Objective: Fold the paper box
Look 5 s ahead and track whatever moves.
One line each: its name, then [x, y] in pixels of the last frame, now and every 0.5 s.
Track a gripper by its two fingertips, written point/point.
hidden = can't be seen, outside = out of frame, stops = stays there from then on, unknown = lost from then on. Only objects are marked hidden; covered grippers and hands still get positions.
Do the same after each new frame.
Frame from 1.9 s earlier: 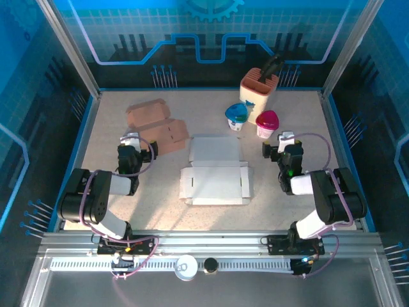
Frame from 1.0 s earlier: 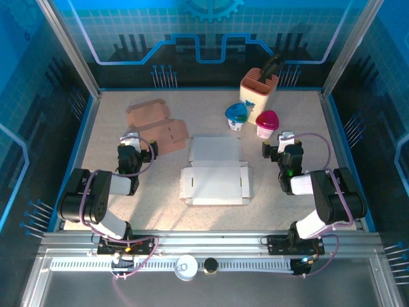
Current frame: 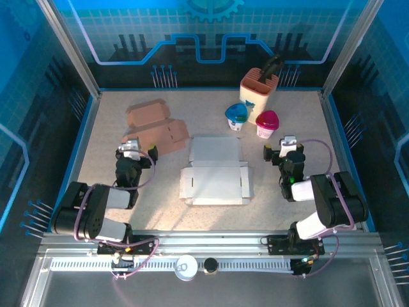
white paper box: [215, 172] [215, 172] [215, 172] [215, 172] [215, 172] [216, 171] [217, 169] [218, 170] [219, 169] [220, 167] [221, 164]
robot's left gripper: [129, 146]/[151, 145] [129, 116]/[154, 112] [179, 187]/[191, 180] [176, 179]/[188, 172] [183, 176]/[193, 170] [186, 176]/[194, 171] [186, 176]/[194, 172] [186, 177]/[193, 173] [185, 177]/[193, 173] [200, 181]/[213, 188] [196, 184]/[208, 200]
robot's right gripper: [270, 144]/[292, 144] [282, 107]/[307, 109] [247, 165]/[262, 169] [255, 165]/[268, 172] [247, 166]/[257, 171] [242, 167]/[253, 171] [244, 163]/[253, 167] [249, 166]/[253, 168] [252, 167]/[252, 167] [253, 161]/[253, 161] [254, 158]/[254, 158]

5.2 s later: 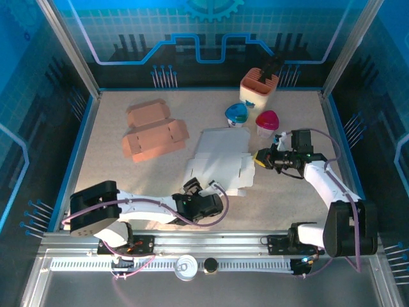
white paper box: [221, 163] [220, 159] [219, 155] [220, 154] [223, 156] [223, 157] [226, 148] [229, 139] stops
yogurt cup with blue lid: [236, 116] [223, 112] [209, 108] [204, 102] stops
robot's left gripper: [197, 182]/[207, 196] [203, 183]/[203, 183] [202, 172]/[202, 172] [200, 170]/[200, 170] [206, 166]/[206, 166] [209, 162]/[209, 162] [202, 155]/[212, 166] [176, 153]/[194, 167] [181, 142]/[197, 155] [183, 139]/[196, 149] [190, 137]/[196, 142]
robot's right gripper: [254, 158]/[254, 158] [255, 156]/[255, 157] [258, 150]/[263, 162] [253, 151]/[259, 164] [243, 143]/[248, 159] [240, 146]/[243, 155] [246, 147]/[246, 147] [257, 138]/[257, 138] stops

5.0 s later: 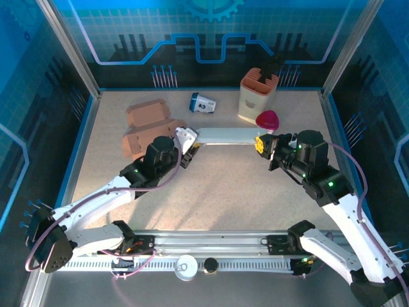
white paper box: [229, 137] [230, 136] [230, 137] [227, 139] [225, 141] [223, 145] [221, 155] [225, 159] stops
robot's left gripper: [190, 137]/[196, 142] [178, 137]/[193, 149] [183, 141]/[197, 155] [188, 131]/[198, 141] [194, 140]/[194, 140] [180, 145]/[180, 145] [184, 160]/[184, 160] [190, 163]/[190, 163] [191, 164]/[191, 164] [191, 164]/[192, 164] [188, 166]/[194, 168]
robot's right gripper: [256, 139]/[256, 139] [262, 136]/[261, 136] [260, 136]/[260, 137] [260, 136]/[260, 136] [262, 129]/[260, 139] [282, 114]/[281, 134] [239, 140]/[248, 154] [218, 133]/[227, 147] [216, 125]/[222, 136] [217, 129]/[218, 132] [217, 135]/[217, 135]

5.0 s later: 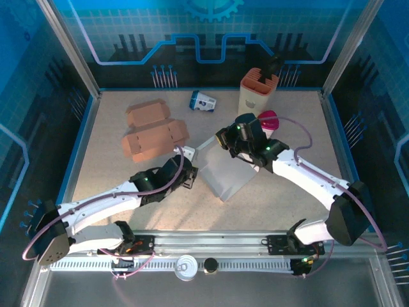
white paper box: [228, 161] [227, 164] [225, 166] [225, 166] [226, 166] [226, 166] [226, 166] [225, 166] [224, 168] [222, 171] [220, 174]
robot's left gripper: [187, 166]/[194, 168] [174, 167]/[186, 170] [169, 175]/[177, 175] [173, 174]/[181, 175] [182, 173]/[191, 176] [189, 177]/[194, 180] [191, 175]/[196, 178] [194, 172]/[198, 174] [194, 170]/[199, 172] [194, 167]/[195, 168] [193, 166]/[193, 166]
robot's right gripper: [217, 136]/[217, 136] [218, 142]/[218, 142] [215, 147]/[215, 147] [215, 148]/[215, 148] [214, 149]/[214, 149] [214, 149]/[214, 149] [213, 148]/[213, 148] [214, 149]/[214, 149] [213, 150]/[213, 150] [214, 150]/[214, 150] [214, 151]/[214, 155]

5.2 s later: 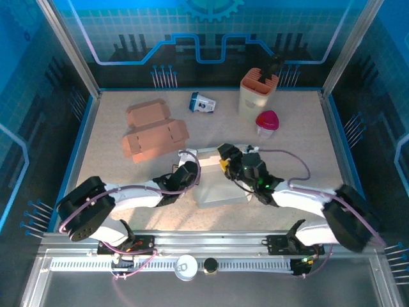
white paper box: [219, 175] [212, 172] [214, 174] [217, 161] [217, 153] [218, 153] [219, 155] stops
robot's left gripper: [192, 163]/[192, 163] [183, 157]/[183, 157] [187, 158]/[187, 158] [187, 152]/[187, 152] [189, 147]/[189, 147] stops
robot's right gripper: [219, 148]/[221, 160] [257, 145]/[262, 150] [250, 158]/[254, 159] [256, 160]/[264, 164] [247, 155]/[254, 161] [247, 151]/[254, 158] [245, 149]/[252, 157] [247, 143]/[250, 149] [248, 137]/[250, 143] [245, 137]/[247, 141] [241, 135]/[243, 140]

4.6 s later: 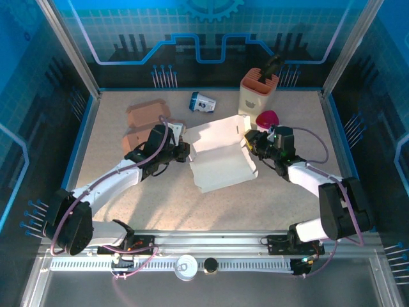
white paper box: [221, 153] [220, 156] [219, 159] [218, 163] [217, 167] stops
robot's right gripper: [245, 135]/[246, 139] [239, 136]/[241, 141] [242, 138]/[246, 141] [259, 151]/[262, 153] [254, 157]/[258, 158] [245, 157]/[249, 157] [240, 155]/[245, 155] [240, 153]/[247, 153] [241, 143]/[247, 153] [230, 140]/[233, 153] [222, 138]/[224, 148]

